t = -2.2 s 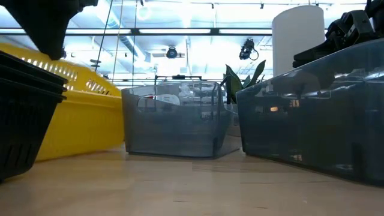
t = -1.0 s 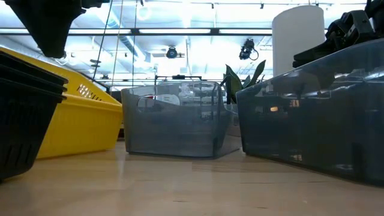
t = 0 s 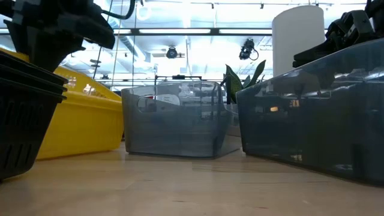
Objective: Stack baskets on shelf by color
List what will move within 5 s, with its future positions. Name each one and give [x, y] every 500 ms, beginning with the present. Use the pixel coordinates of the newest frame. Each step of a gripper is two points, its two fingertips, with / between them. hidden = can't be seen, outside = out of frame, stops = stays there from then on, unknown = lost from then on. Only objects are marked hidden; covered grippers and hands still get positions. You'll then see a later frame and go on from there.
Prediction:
yellow plastic basket: [54, 98] [57, 84] [59, 71] [57, 64] [53, 59] [53, 68] [56, 78] [61, 101] [66, 116] [72, 117] [77, 118]
yellow plastic basket: [63, 125] [63, 125] [64, 126] [64, 126] [64, 126] [64, 126] [64, 126] [64, 126] [67, 126] [72, 126] [78, 126]
left gripper: [29, 81]/[46, 83] [37, 69]/[48, 70] [45, 56]/[51, 58] [35, 50]/[40, 51] [21, 45]/[27, 46] [11, 59]/[17, 60] [8, 72]/[15, 73] [15, 92]/[29, 95] [30, 106]/[45, 108] [44, 107]/[56, 109] [59, 109]/[67, 110]

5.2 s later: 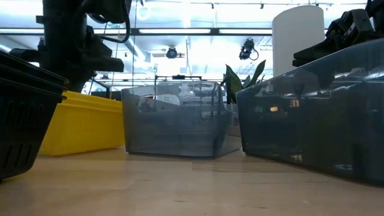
yellow plastic basket: [79, 118] [118, 105] [157, 91] [189, 83] [195, 97] [201, 108] [203, 109] stops
yellow plastic basket: [80, 126] [119, 111] [158, 96] [190, 87] [196, 100] [201, 111] [203, 112] stops
left gripper: [65, 109]/[71, 110] [102, 99]/[107, 99] [140, 89]/[144, 88] [171, 83]/[174, 82] [177, 94]/[181, 93] [182, 104]/[186, 102] [181, 104]/[190, 103] [181, 102]/[194, 99] [179, 104]/[193, 101] [182, 102]/[197, 99] [184, 102]/[197, 99]

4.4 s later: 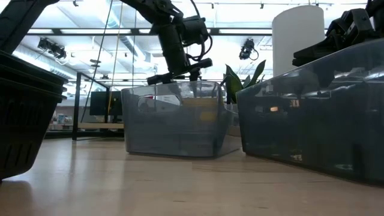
left gripper: [182, 103]/[196, 99] [184, 102]/[198, 98] [183, 103]/[195, 100] [185, 102]/[195, 99] [186, 99]/[196, 96] [184, 84]/[194, 82] [214, 83]/[218, 82] [190, 52]/[213, 53] [166, 21]/[207, 24] outside outside

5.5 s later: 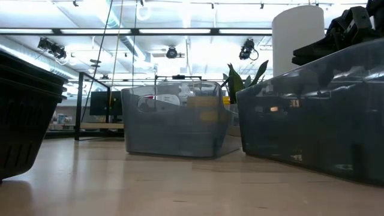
stack of black baskets: [15, 114] [15, 114] [15, 114] [17, 114] [28, 88] [44, 45] [107, 56] [142, 70] [158, 86] [163, 105] [165, 110]
left gripper: outside outside [3, 99]/[24, 99] [5, 113]/[19, 113] [18, 95]/[27, 95] [38, 48]/[47, 48] [115, 56]/[120, 56] [141, 70]/[145, 69] [155, 85]/[158, 84] [159, 102]/[162, 100] [159, 106]/[164, 103]

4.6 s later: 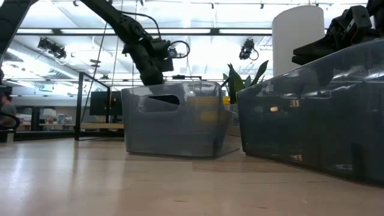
translucent gray bin: [182, 121] [182, 121] [182, 121] [182, 121] [182, 121] [182, 121] [182, 121] [181, 121] [175, 121] [170, 120] [189, 86]
left gripper: [160, 105]/[163, 104] [159, 106]/[164, 103] [164, 96]/[169, 93] [170, 86]/[174, 83] [179, 81]/[183, 78] [179, 73]/[182, 70] [182, 65]/[186, 61] [183, 65]/[187, 61] [173, 97]/[178, 91] [163, 130]/[169, 121] outside

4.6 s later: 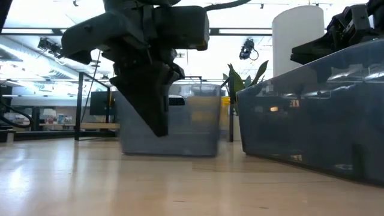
translucent gray bin: [169, 120] [194, 78] [220, 35] [241, 1] [265, 3] [280, 21] [284, 36] [276, 41] [257, 43] [242, 47] [231, 52]
dark gray translucent bin: [327, 115] [327, 115] [327, 115] [327, 115] [327, 115] [327, 115] [319, 116] [295, 117] [274, 117] [266, 117] [246, 118]
left gripper: [161, 136]/[167, 127] outside outside outside outside outside outside [227, 17]/[241, 8] [209, 16]/[230, 9] [196, 13]/[261, 4] [195, 26]/[263, 32]
right gripper: [292, 50]/[290, 58] [292, 50]/[290, 58] [292, 50]/[290, 58] [292, 50]/[290, 58] [292, 50]/[290, 58] [292, 50]/[290, 58] [292, 50]/[290, 58] [292, 50]/[290, 58] [291, 50]/[290, 58] [289, 50]/[287, 57] [284, 50]/[283, 57]

